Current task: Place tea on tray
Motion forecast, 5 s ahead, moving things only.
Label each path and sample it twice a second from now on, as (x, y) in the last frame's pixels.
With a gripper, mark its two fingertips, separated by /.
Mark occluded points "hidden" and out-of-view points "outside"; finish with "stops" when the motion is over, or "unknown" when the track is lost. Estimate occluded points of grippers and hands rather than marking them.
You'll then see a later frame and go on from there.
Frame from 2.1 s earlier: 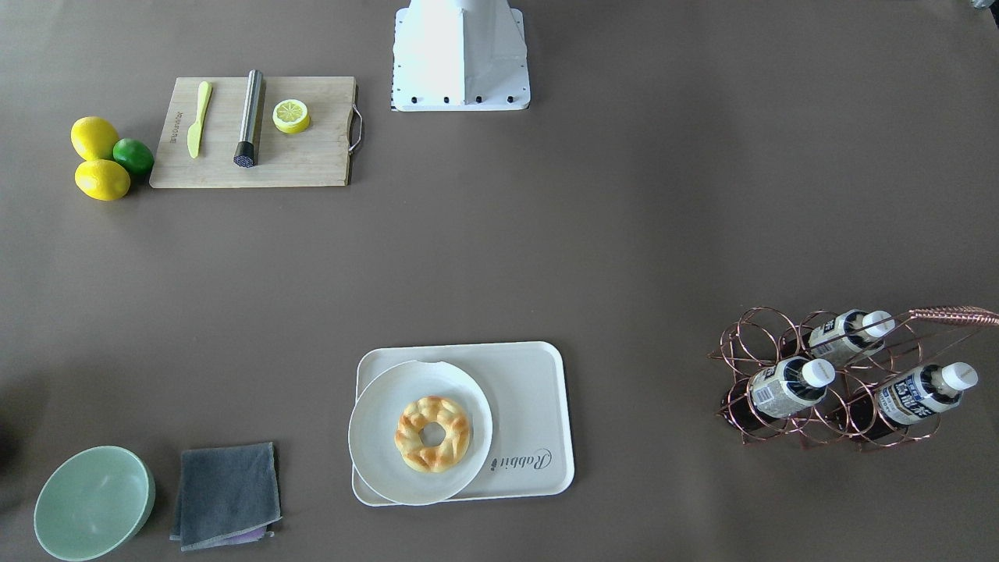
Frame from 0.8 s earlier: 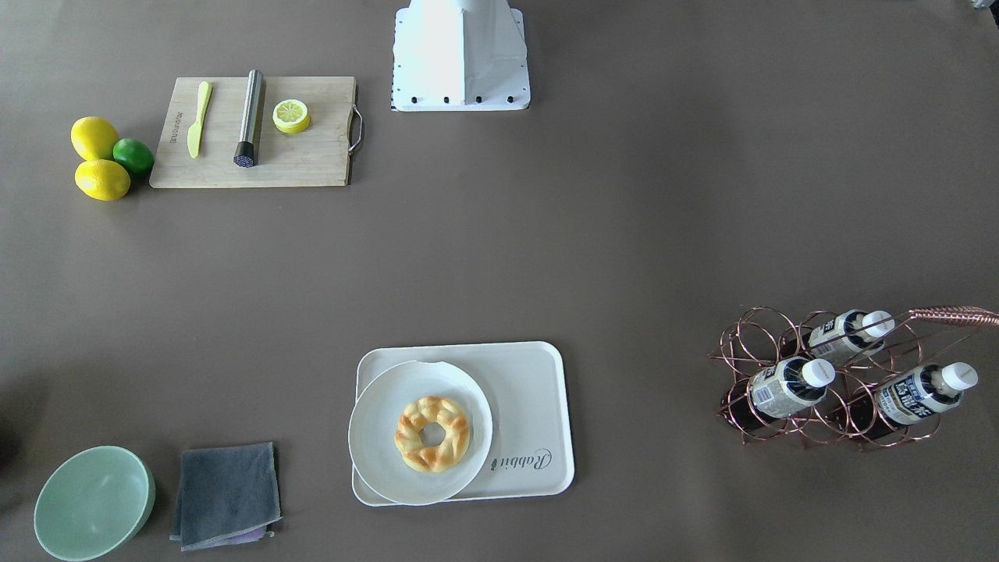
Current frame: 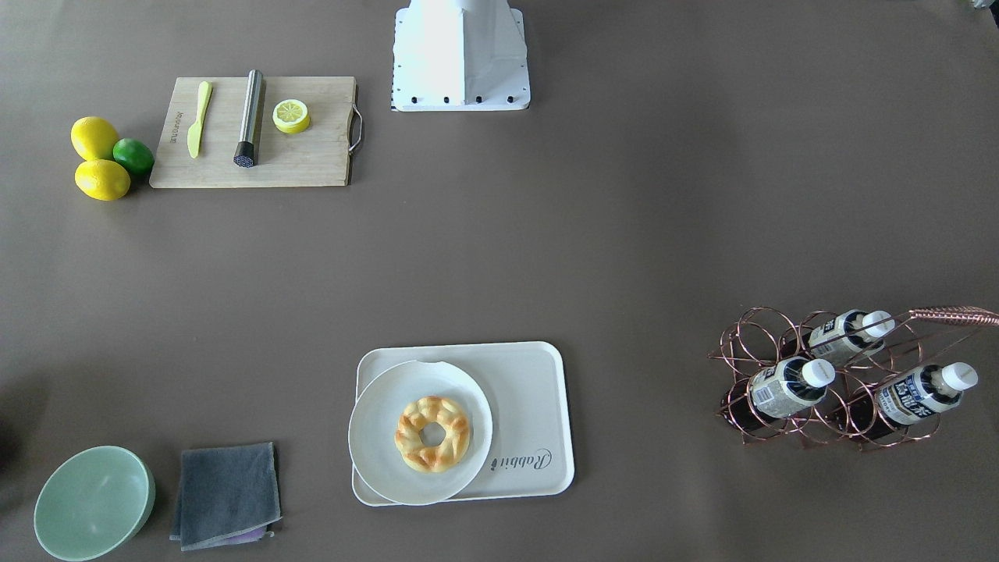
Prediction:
tea bottle with white cap: (835, 337) (835, 337) (835, 337) (835, 337) (835, 337) (835, 337) (835, 337) (835, 337) (836, 338) (843, 334) (877, 304)
robot's left gripper: outside outside (989, 207)/(922, 193) (952, 273)/(878, 262) (903, 329)/(836, 316) (887, 331)/(832, 319) (912, 326)/(858, 314) (903, 329)/(859, 319) (892, 330)/(866, 325) (904, 315)/(879, 310) (974, 278)/(944, 273)

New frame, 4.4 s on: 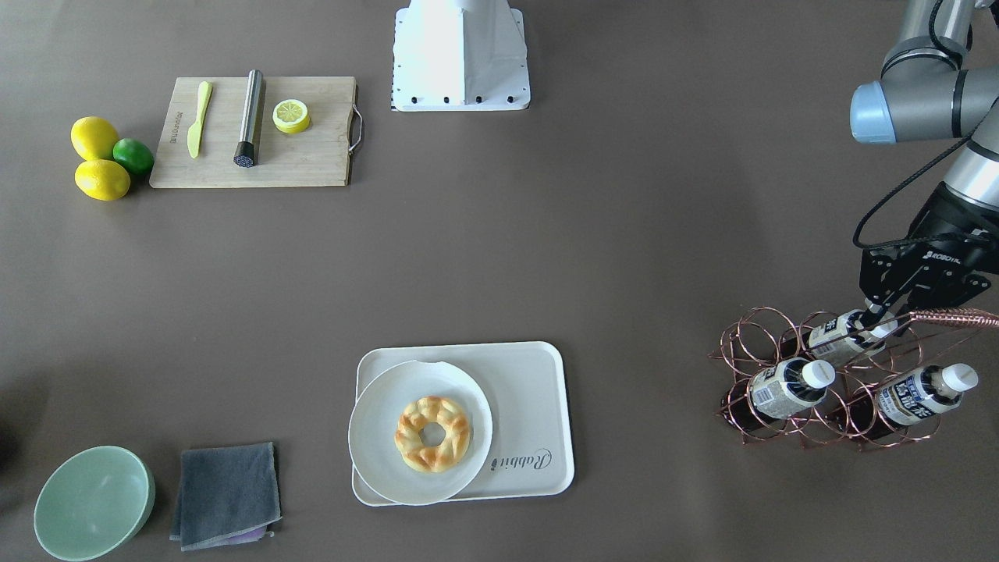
tea bottle with white cap: (837, 339) (871, 310) (881, 280) (730, 249) (579, 217) (518, 223) (464, 227) (454, 222) stops
robot's left gripper: (897, 321)/(872, 316) (963, 286)/(933, 281) (948, 195)/(917, 191) (774, 169)/(744, 165) (595, 194)/(568, 190) (501, 212)/(477, 206) (468, 207)/(446, 200) (472, 204)/(437, 194) (484, 202)/(429, 185) (573, 213)/(512, 198) (758, 216)/(688, 201)

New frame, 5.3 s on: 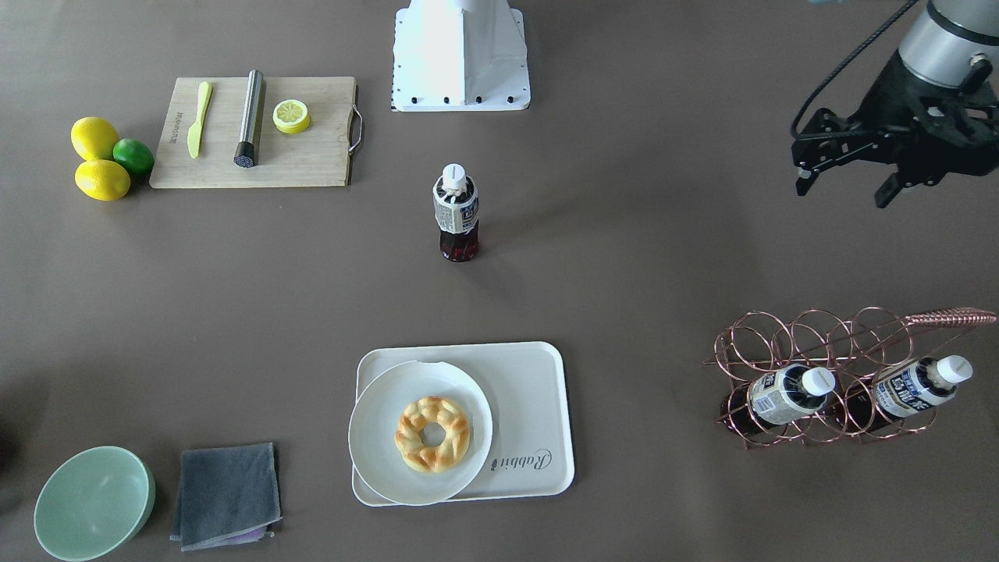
robot's left gripper: (898, 197)/(825, 186) outside/(942, 145) outside/(955, 131) outside/(955, 130) outside/(955, 130) outside/(955, 133) outside/(955, 133) outside/(955, 133) outside/(955, 140) stops
robot's right gripper: outside outside outside outside outside (108, 213)/(36, 243) (276, 163)/(212, 184) (392, 133)/(332, 150) (463, 136)/(406, 150) (481, 146)/(431, 154) (474, 165)/(430, 170)

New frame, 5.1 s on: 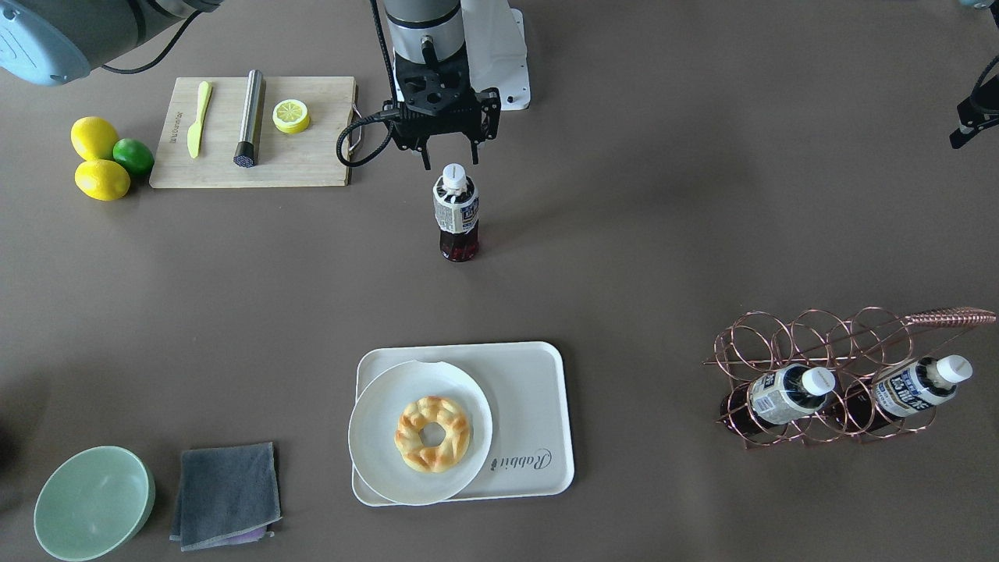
tea bottle with white cap: (456, 215) (456, 215) (459, 215) (478, 263) (500, 319) (519, 368) (526, 389) (532, 411) (535, 421) stops
robot's right gripper: (474, 167)/(430, 172) (473, 172)/(433, 177) (480, 182)/(448, 185) (471, 192)/(447, 195) (503, 264)/(475, 265) (553, 380)/(524, 379) (556, 404)/(525, 402) (574, 397)/(512, 390) (436, 329)/(371, 328) (140, 286)/(73, 292) outside

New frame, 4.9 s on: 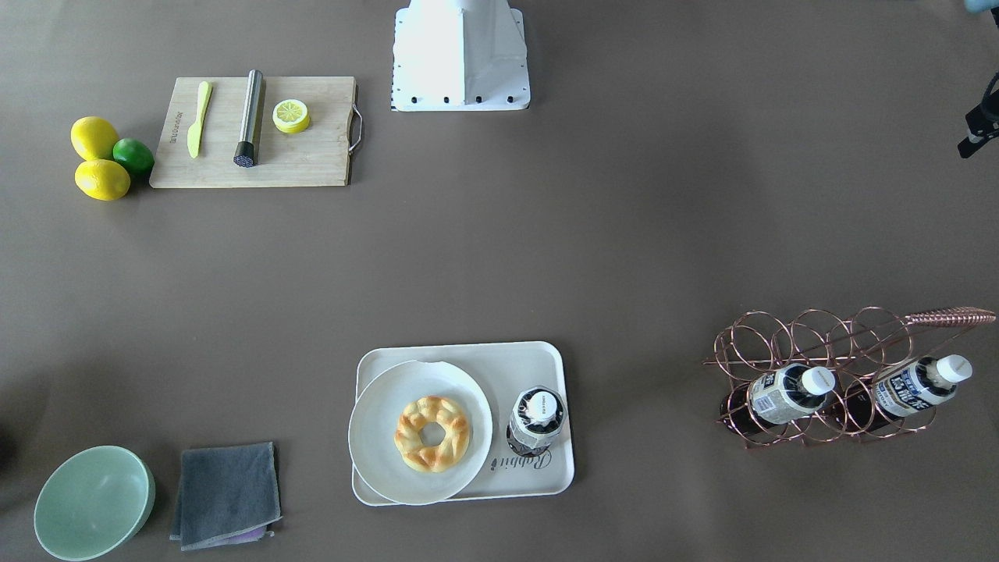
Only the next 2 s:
robot's left gripper: outside/(965, 152) outside/(967, 154) outside/(977, 148) outside/(977, 149) outside

